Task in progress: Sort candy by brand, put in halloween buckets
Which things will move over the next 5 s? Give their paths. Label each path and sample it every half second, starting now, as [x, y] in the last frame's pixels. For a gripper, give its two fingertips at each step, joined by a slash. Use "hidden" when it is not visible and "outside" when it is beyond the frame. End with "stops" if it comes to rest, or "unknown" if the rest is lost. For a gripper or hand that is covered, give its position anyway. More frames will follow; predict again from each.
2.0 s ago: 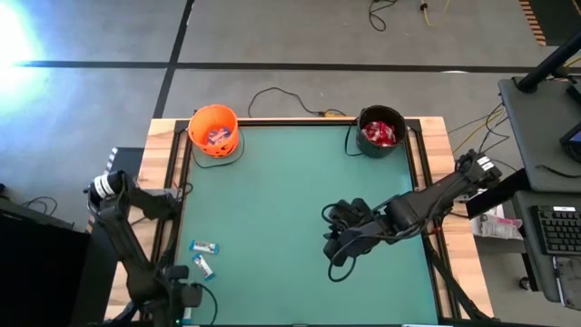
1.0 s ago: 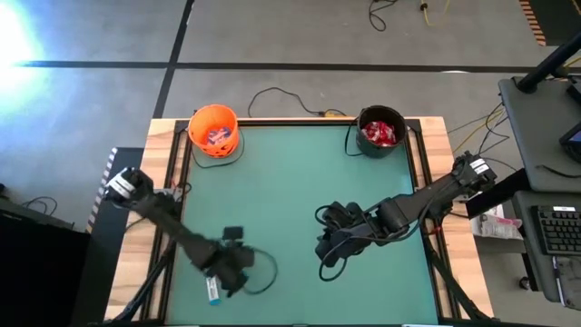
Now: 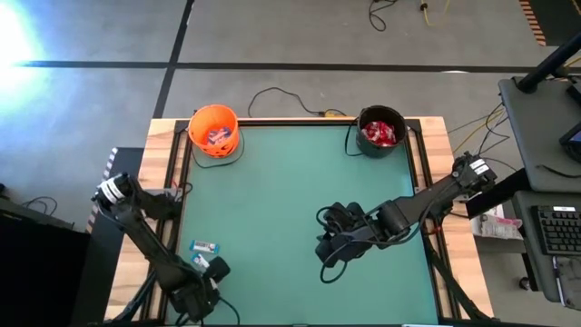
blue and white candy bar: [213, 290] hidden hidden [247, 229] [248, 227] [248, 227] [248, 226] [250, 223] [249, 221] [238, 211] hidden
robot's left gripper: [216, 282]/[203, 293] [223, 281]/[213, 291] [228, 283]/[225, 287] [239, 215]/[239, 216] [249, 194]/[250, 198] [246, 216]/[252, 227] [243, 216]/[254, 226] [248, 216]/[259, 225] [248, 214]/[254, 219] [241, 211]/[245, 214] [228, 150]/[233, 153]
robot's right gripper: [318, 238]/[324, 230] [316, 236]/[321, 228] [328, 226]/[332, 219] [335, 212]/[339, 204] [335, 218]/[340, 210] [336, 223]/[342, 212] stops

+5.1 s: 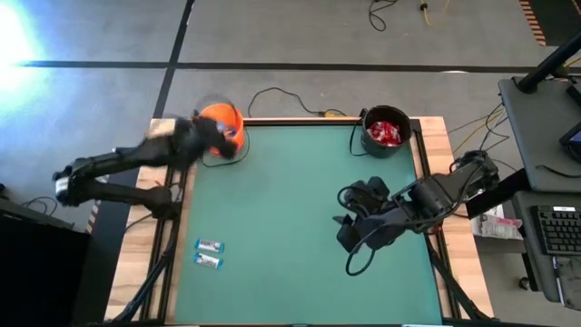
blue and white candy bar: [210, 245] [210, 245] [210, 245] [210, 246] [210, 247] [226, 244] [253, 240] [279, 235] [287, 233] [290, 229] [289, 228]
blue and white candy bar: [209, 261] [209, 261] [209, 261] [209, 260] [208, 259] [215, 260] [227, 262] [240, 264] stops
robot's left gripper: [218, 130]/[224, 133] [214, 124]/[220, 125] [219, 123]/[230, 126] [226, 185]/[230, 198] [200, 242]/[200, 258] [205, 245]/[207, 261] [241, 250]/[245, 262] [286, 233]/[289, 245] [290, 229]/[293, 244] [295, 227]/[299, 241] [295, 216]/[301, 230]
robot's right gripper: [335, 221]/[342, 210] [329, 224]/[336, 213] [329, 233]/[335, 221] [314, 231]/[319, 218] [308, 225]/[314, 213] [307, 219]/[313, 208] [307, 220]/[314, 209] [313, 222]/[318, 211] [313, 222]/[319, 210] [319, 229]/[324, 217] [323, 228]/[328, 215]

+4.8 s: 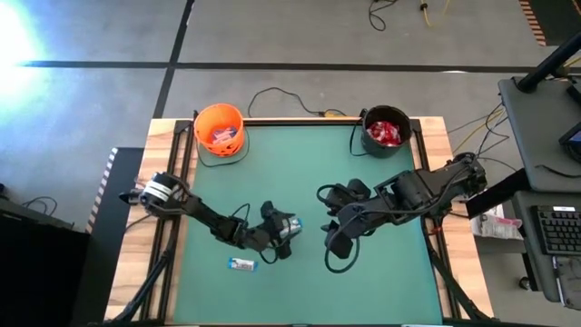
blue and white candy bar: [289, 228] [290, 227] [292, 228] [282, 211] [248, 163] [217, 121] [225, 134] stops
robot's left gripper: [296, 217]/[302, 231] [291, 218]/[298, 230] [296, 222]/[300, 230] [298, 225]/[300, 230] [253, 147]/[257, 152] [211, 118]/[217, 119] [217, 116]/[228, 119] [249, 215]/[247, 229] [248, 251]/[247, 264] [252, 260]/[250, 273] [251, 255]/[251, 267]
robot's right gripper: [323, 228]/[328, 216] [322, 227]/[327, 214] [324, 236]/[329, 224] [325, 238]/[330, 226] [323, 240]/[328, 228] [321, 242]/[326, 230] [321, 241]/[326, 230] [326, 262]/[331, 250] [322, 258]/[328, 246] [320, 255]/[328, 245] [317, 248]/[326, 239]

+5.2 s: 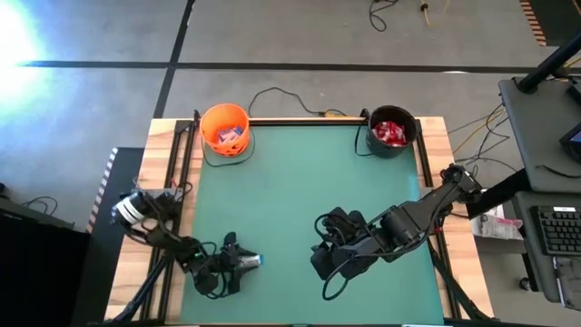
blue and white candy bar: [229, 135] [230, 135] [230, 135] [230, 135] [230, 135] [230, 135] [230, 135] [230, 135] [222, 135] [216, 135] [215, 135]
blue and white candy bar: [230, 136] [231, 136] [231, 136] [231, 136] [231, 136] [231, 136] [231, 136] [231, 136] [223, 136] [217, 136] [216, 136]
blue and white candy bar: [250, 262] [254, 265] [251, 263] [245, 193] [226, 129] [229, 134] [230, 134] [230, 134] [224, 134] [218, 134] [217, 134]
orange halloween bucket: [224, 130] [225, 130] [225, 130] [225, 130] [225, 130] [225, 130] [225, 130] [225, 130] [218, 130] [212, 130] [210, 130]
black halloween bucket: [391, 132] [392, 132] [392, 132] [392, 132] [392, 132] [392, 132] [392, 132] [392, 132] [384, 132] [378, 132] [376, 132]
green mat: [310, 225] [312, 225] [312, 225] [312, 225] [312, 225] [312, 225] [312, 225] [312, 225] [304, 225] [298, 225] [297, 225]
robot's left gripper: [255, 254]/[256, 264] [261, 259]/[262, 268] [261, 260]/[262, 266] [256, 191]/[259, 197] [225, 116]/[230, 118] [224, 123]/[229, 125] [218, 135]/[231, 140] [222, 172]/[223, 182] [222, 158]/[219, 166] [220, 157]/[217, 167] [210, 154]/[207, 167]
robot's right gripper: [314, 248]/[322, 239] [311, 251]/[319, 242] [307, 257]/[315, 248] [304, 256]/[311, 246] [287, 277]/[293, 268] [294, 287]/[297, 277] [294, 206]/[295, 196] [312, 200]/[313, 195] [301, 206]/[302, 203] [282, 201]/[283, 198] [266, 199]/[266, 195]

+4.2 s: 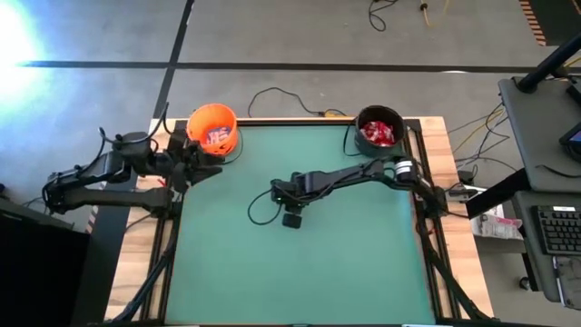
robot's left gripper: [226, 160]/[223, 169] [215, 156]/[210, 168] [207, 142]/[204, 154] [222, 161]/[221, 174] [225, 169]/[225, 186] [232, 181]/[231, 199] [235, 193]/[232, 211] [237, 183]/[234, 201] [238, 179]/[236, 197] [240, 184]/[238, 200] [230, 176]/[231, 192]
robot's right gripper: [291, 206]/[292, 203] [276, 197]/[277, 193] [273, 202]/[274, 198] [282, 197]/[283, 193] [292, 198]/[292, 194] [331, 205]/[330, 201] [359, 189]/[358, 185] [374, 192]/[373, 187] stops

